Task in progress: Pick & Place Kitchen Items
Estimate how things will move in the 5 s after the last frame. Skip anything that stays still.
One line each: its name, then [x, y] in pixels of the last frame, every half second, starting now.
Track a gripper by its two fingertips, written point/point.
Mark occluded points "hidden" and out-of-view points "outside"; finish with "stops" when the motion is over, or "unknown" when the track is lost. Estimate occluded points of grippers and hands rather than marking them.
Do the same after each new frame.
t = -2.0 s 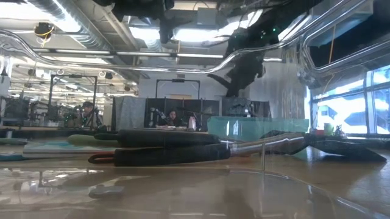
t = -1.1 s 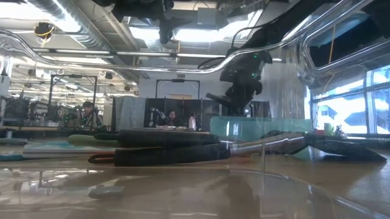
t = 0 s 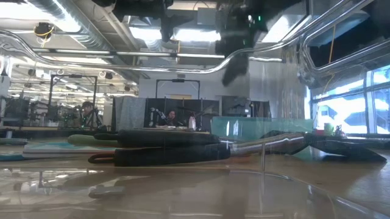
robot's left gripper: [193, 17]/outside [192, 19]/outside [180, 34]/[180, 12] [194, 25]/[196, 2] [186, 28]/[193, 2] [162, 43]/[177, 18] [167, 64]/[186, 40] [176, 69]/[194, 48] [179, 71]/[195, 50] [179, 72]/[196, 53] [155, 82]/[172, 61]
robot's right gripper: [222, 80]/[223, 83] [217, 18]/[216, 33] outside/[224, 16] outside/[233, 4] outside outside outside outside outside outside outside

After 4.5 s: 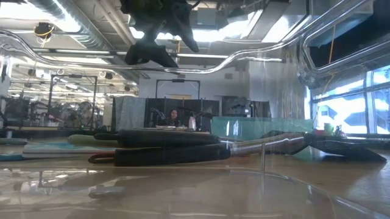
knife with teal and white handle: [110, 150] [110, 150] [110, 150] [110, 150] [110, 150] [110, 150] [113, 148] [118, 147] [123, 145] [121, 146] [120, 146]
green silicone spatula: [140, 143] [140, 143] [140, 143] [140, 143] [140, 143] [138, 145] [135, 149] [136, 150] [136, 151] [135, 152] [133, 153]
blue-handled utensil: [58, 156] [58, 156] [58, 156] [58, 156] [58, 156] [60, 155] [66, 155] [75, 155] [84, 155] [82, 154] [80, 153]
robot's left gripper: [179, 72]/[196, 53] [155, 82]/[172, 61] [132, 133]/[146, 120] [153, 129]/[163, 126] [146, 131]/[152, 127] [139, 145]/[141, 145] [140, 147]/[143, 149] [140, 163]/[141, 166] [145, 162]/[145, 162] [141, 164]/[141, 164] [140, 165]/[140, 167]

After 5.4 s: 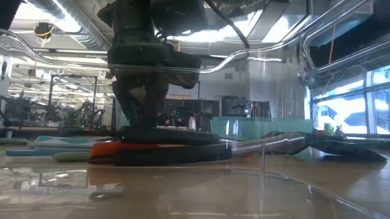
knife with teal and white handle: [118, 147] [126, 146] [133, 145] [140, 145] [144, 144] [159, 143] [171, 138] [176, 135] [179, 136] [181, 139] [176, 124]
black and steel turner: [218, 139] [218, 139] [218, 139] [219, 139] [221, 138] [226, 135] [229, 134] stops
orange silicone spatula: [171, 153] [171, 153] [171, 153] [171, 153] [171, 153] [171, 153] [171, 153] [171, 153] [175, 150] [177, 150] [178, 150]
blue-handled utensil: [78, 152] [80, 152] [91, 151] [100, 150] [104, 152] hidden hidden hidden hidden hidden hidden
robot's left gripper: [140, 167]/[140, 169] [139, 169]/[139, 169] [149, 159]/[149, 159] [149, 159]/[150, 159] [160, 151]/[160, 151] [184, 144]/[184, 144] [191, 135]/[192, 135] [195, 132]/[195, 132] [197, 129]/[197, 129] [198, 130]/[198, 130] [196, 98]/[196, 97]
robot's right gripper: outside outside outside [292, 44]/[282, 49] [252, 101]/[240, 101] [228, 108]/[219, 106] [232, 120]/[222, 117] [236, 143]/[226, 138] [227, 145]/[221, 141] [231, 147]/[231, 147] [214, 117]/[214, 117]

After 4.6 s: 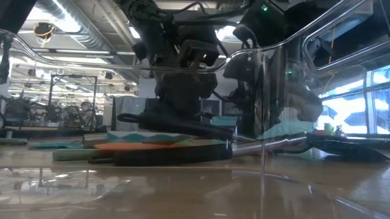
knife with teal and white handle: [182, 140] [174, 121] [167, 101] [185, 135] [193, 142] [195, 143] [195, 143] [195, 143] [197, 143] [198, 141] [197, 136]
black and steel turner: [230, 134] [230, 134] [230, 134] [230, 135] [231, 136] [231, 136] [231, 136] [232, 137] [235, 139] [239, 141] [241, 141]
robot's left gripper: [199, 130]/[199, 130] [182, 96]/[183, 94] [162, 68]/[164, 67] [157, 49]/[158, 48] [130, 69]/[130, 69] [116, 90]/[116, 88] [119, 81]/[119, 79] stops
robot's right gripper: [232, 146]/[232, 146] [209, 107]/[209, 107] [208, 71]/[208, 71] [205, 13]/[205, 13] [206, 45]/[206, 45] [203, 88]/[204, 91] [204, 117]/[201, 118] [199, 120]/[195, 119] [209, 137]/[201, 136] [212, 154]/[204, 150] [209, 157]/[208, 156]

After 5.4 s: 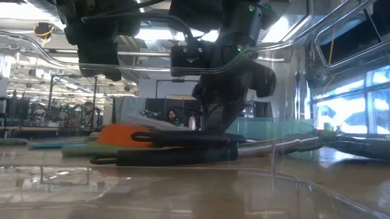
knife with teal and white handle: [196, 131] [194, 123] [195, 119] [195, 116] [194, 112] [194, 108] [190, 66] [188, 55] [190, 37] hidden [186, 41]
orange silicone spatula: [179, 142] [179, 139] [178, 134] [178, 135] [181, 142] [184, 148] stops
robot's left gripper: [119, 79]/[120, 78] [119, 80]/[119, 79] [85, 105]/[85, 105] [118, 111]/[118, 111] [120, 142]/[120, 142] [138, 120]/[138, 119] [143, 99]/[143, 99] [144, 81]/[144, 80] [121, 79]/[121, 79] [116, 31]/[116, 30] [108, 22]/[108, 22]
robot's right gripper: [204, 145]/[204, 145] [203, 131]/[202, 131] [201, 130]/[200, 130] [197, 128]/[197, 128] [198, 129]/[197, 128] [197, 115]/[197, 115] [184, 61]/[184, 62] [182, 51]/[182, 52] [192, 40]/[192, 41] outside outside

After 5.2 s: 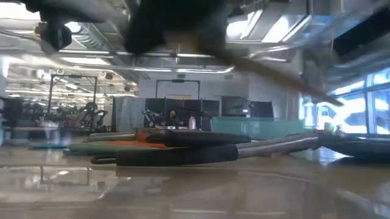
knife with teal and white handle: [186, 41] [205, 100] [216, 132] [209, 172] [206, 172] stops
clear plastic bin: [193, 131] [203, 133] stops
robot's left gripper: [105, 20]/[105, 19] [103, 17]/[103, 16] [103, 17]/[103, 17] [103, 18]/[103, 17] [103, 17]/[103, 17] [109, 22]/[109, 22] [119, 32]/[119, 32] [130, 46]/[130, 45] [134, 52]/[134, 52] [134, 55]/[134, 55] [135, 59]/[135, 59]
robot's right gripper: [135, 49]/[136, 52] [215, 120]/[214, 121] [223, 138]/[222, 138] [223, 140]/[219, 142] outside outside outside outside outside [253, 3]/[249, 11] [250, 65]/[248, 70]

